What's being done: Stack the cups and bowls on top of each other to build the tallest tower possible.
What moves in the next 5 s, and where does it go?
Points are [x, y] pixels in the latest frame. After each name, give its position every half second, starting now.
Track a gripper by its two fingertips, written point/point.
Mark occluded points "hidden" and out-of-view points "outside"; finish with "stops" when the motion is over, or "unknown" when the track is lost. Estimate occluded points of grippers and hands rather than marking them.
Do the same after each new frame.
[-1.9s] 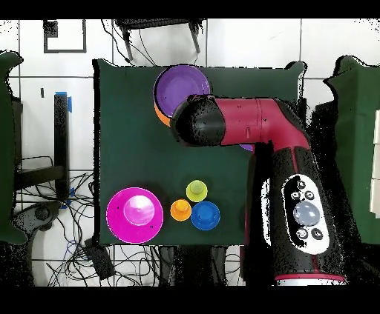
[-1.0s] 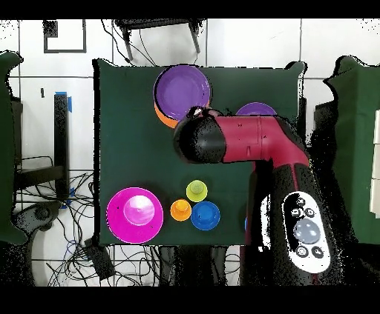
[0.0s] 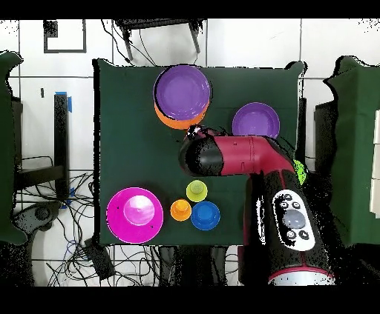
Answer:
gripper: [205, 128]/[217, 132] [201, 142]/[213, 145] [196, 154]/[207, 157] [192, 164]/[203, 169] [186, 179]/[197, 183] [187, 179]/[198, 184] [189, 179]/[199, 183] [188, 182]/[198, 186] [189, 185]/[189, 185] [182, 176]/[182, 176] [182, 148]/[182, 148]

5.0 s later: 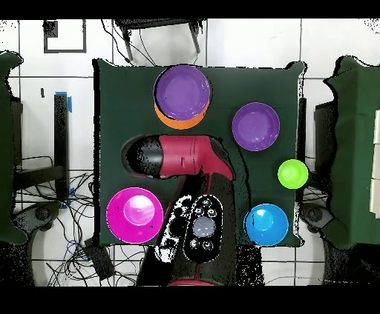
yellow-green cup: hidden hidden hidden hidden [178, 74] [178, 78] [178, 85] [182, 89] [187, 91] [185, 94] [180, 94]
gripper: [182, 148]/[182, 148] [183, 112]/[183, 112] [177, 73]/[177, 73] [167, 52]/[167, 52] [165, 57]/[165, 57] [167, 68]/[167, 68] [168, 80]/[168, 80] [172, 83]/[172, 83] [177, 86]/[177, 86] [175, 90]/[175, 90] [169, 90]/[169, 90]

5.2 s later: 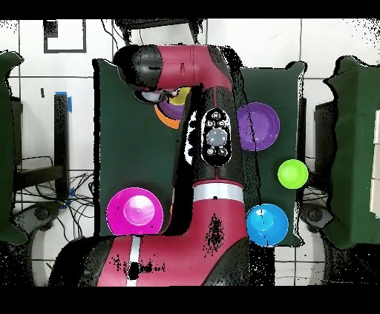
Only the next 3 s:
gripper: [167, 89]/[167, 89] [167, 88]/[167, 88] [169, 88]/[169, 88] [164, 87]/[176, 91] [163, 87]/[175, 91] [163, 80]/[176, 83] [162, 77]/[176, 81]

